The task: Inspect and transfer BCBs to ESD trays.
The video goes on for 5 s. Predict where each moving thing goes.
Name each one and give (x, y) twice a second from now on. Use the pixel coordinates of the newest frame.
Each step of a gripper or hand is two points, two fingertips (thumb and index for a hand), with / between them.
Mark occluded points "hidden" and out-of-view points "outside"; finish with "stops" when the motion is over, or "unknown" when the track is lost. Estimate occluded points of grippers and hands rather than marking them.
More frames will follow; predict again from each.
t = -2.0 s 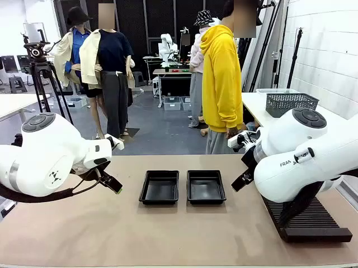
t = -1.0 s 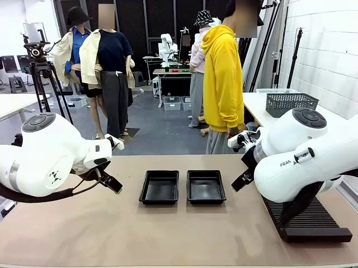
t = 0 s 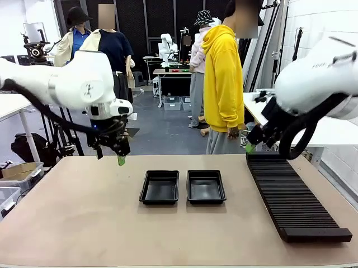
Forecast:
green circuit board: hidden hidden hidden hidden hidden hidden hidden hidden (289, 97) (283, 85) (273, 82)
hand on the left: (239, 135)/(235, 138) (239, 135)/(236, 138) (244, 129)/(241, 132) (266, 101)/(264, 104) (286, 99)/(289, 100) (291, 106)/(295, 108) (291, 108)/(296, 109) (292, 107)/(296, 109) (291, 99)/(295, 100) (284, 84)/(287, 87) (274, 80)/(277, 84)
robot's left gripper: (121, 165)/(101, 159) (115, 147)/(94, 149) (118, 150)/(97, 151) (117, 150)/(97, 151) (84, 118)/(66, 131) (44, 114)/(42, 136) (32, 114)/(37, 137) (26, 114)/(32, 136) stops
robot's right gripper: (267, 147)/(248, 151) (284, 144)/(266, 141) (283, 145)/(266, 141) (283, 145)/(266, 141) (309, 141)/(292, 132) (324, 134)/(316, 116) (344, 140)/(343, 118) (335, 144)/(335, 121) (333, 140)/(337, 117) stops

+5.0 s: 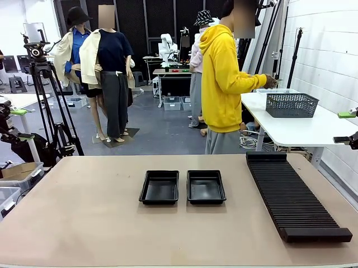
green circuit board: (273, 82) (281, 81) (280, 82) (275, 88) (270, 94) (268, 108) (275, 150) (286, 178) (286, 181) stops
hand on the left: (274, 80)/(277, 84) (280, 77)/(287, 85) (277, 74)/(288, 86) (272, 83)/(281, 91) (266, 91)/(273, 96) (263, 107)/(269, 109) (272, 146)/(280, 149) (283, 174)/(291, 178) (282, 173)/(289, 177) (269, 145)/(274, 149) (229, 145)/(227, 149)
hand on the right: (268, 78)/(272, 80) outside (268, 76)/(274, 78) outside outside outside (248, 102)/(251, 106) (248, 104)/(250, 109) (247, 105)/(250, 110) (247, 103)/(248, 109) (251, 97)/(251, 103)

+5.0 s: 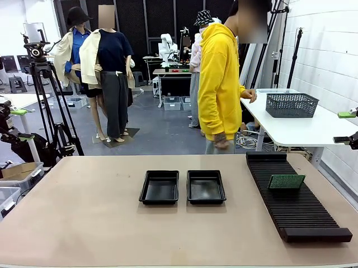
hand on the left: (229, 145)/(227, 149) (240, 137)/(236, 141) (270, 110)/(268, 115) (290, 95)/(291, 99) (291, 107)/(296, 109) (291, 102)/(295, 104) (288, 88)/(291, 92) (287, 83)/(290, 87) (287, 84)/(289, 88) (289, 85)/(291, 88) (290, 86)/(292, 90)
hand on the right: (251, 97)/(251, 103) (250, 94)/(249, 99) (250, 93)/(249, 99) outside outside outside (274, 82)/(278, 83) (274, 81)/(279, 82) (276, 80)/(281, 81) stops
robot's right gripper: (333, 140)/(337, 117) (333, 140)/(337, 117) (333, 140)/(337, 117) (331, 143)/(331, 121) (324, 146)/(313, 128) (323, 147)/(304, 135) (323, 156)/(302, 153) (324, 155)/(311, 159) (323, 157)/(317, 164) (326, 159)/(334, 168) (326, 159)/(334, 168)

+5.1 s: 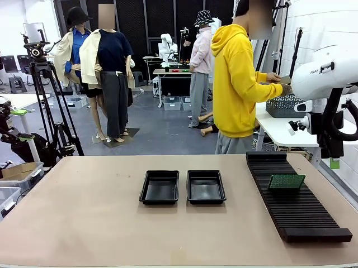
green circuit board: (286, 181) (286, 181) (286, 181) (286, 181) (286, 181) (286, 181) (286, 181) (286, 181) (285, 180) (285, 172) (284, 165)
green circuit board: (285, 81) hidden hidden (280, 89) (274, 85) (276, 84) hidden hidden hidden hidden hidden
hand on the left: (290, 86)/(293, 90) (290, 86)/(292, 90) (288, 87)/(290, 91) (285, 87)/(282, 92) (280, 83)/(278, 87) (284, 90)/(285, 93) (289, 103)/(293, 105) (290, 104)/(294, 106) (294, 94)/(296, 98) (289, 89)/(292, 92) (284, 83)/(287, 87)
hand on the right: (277, 80)/(282, 78) outside outside (263, 82)/(268, 83) outside outside outside outside outside outside (272, 75)/(276, 74)
robot's right gripper: (326, 159)/(334, 168) (322, 156)/(330, 167) (297, 155)/(306, 167) (292, 162)/(301, 176) (287, 167)/(296, 182) (282, 171)/(291, 186) (282, 171)/(291, 186) (282, 175)/(288, 184) (284, 180)/(285, 182) (284, 181)/(285, 181) (284, 172)/(284, 172)

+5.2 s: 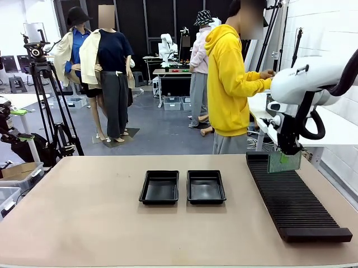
green circuit board: (284, 161) (278, 149) (261, 149) (238, 152) (210, 166) (188, 175) (171, 180) (172, 179) (171, 180) (164, 185) (158, 187)
green circuit board: hidden hidden hidden hidden (292, 109) (288, 141) (283, 173) stops
hand on the left: (282, 80)/(285, 84) outside outside (274, 89)/(277, 93) (276, 106)/(278, 111) (278, 140)/(282, 143) (278, 171)/(285, 172) (277, 171)/(284, 174) (277, 167)/(288, 171) outside outside
robot's right gripper: (284, 164)/(284, 164) (277, 148)/(277, 149) (260, 148)/(260, 148) (238, 149)/(237, 149) (210, 163)/(210, 163) (181, 173)/(180, 173) (170, 176)/(170, 176) (171, 174)/(171, 174) (172, 175)/(171, 175) (165, 177)/(164, 177) (162, 175)/(161, 174)

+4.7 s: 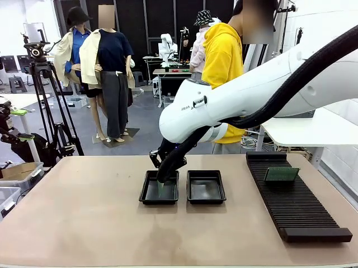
robot's left gripper: (25, 115)/(32, 137) (25, 115)/(32, 137) (25, 115)/(32, 137) (25, 115)/(32, 137) (25, 115)/(32, 137) (25, 115)/(32, 137) (25, 115)/(32, 137) (26, 114)/(32, 137) (57, 101)/(59, 124) (95, 102)/(88, 124) (125, 120)/(113, 137)
robot's right gripper: (162, 176)/(161, 176) (161, 174)/(161, 174) (159, 180)/(158, 179) (163, 178)/(154, 175) (174, 173)/(154, 168) (183, 166)/(160, 165) (184, 165)/(160, 164) (184, 165)/(160, 164) (194, 155)/(171, 153) (226, 136)/(202, 135) (250, 130)/(226, 129)

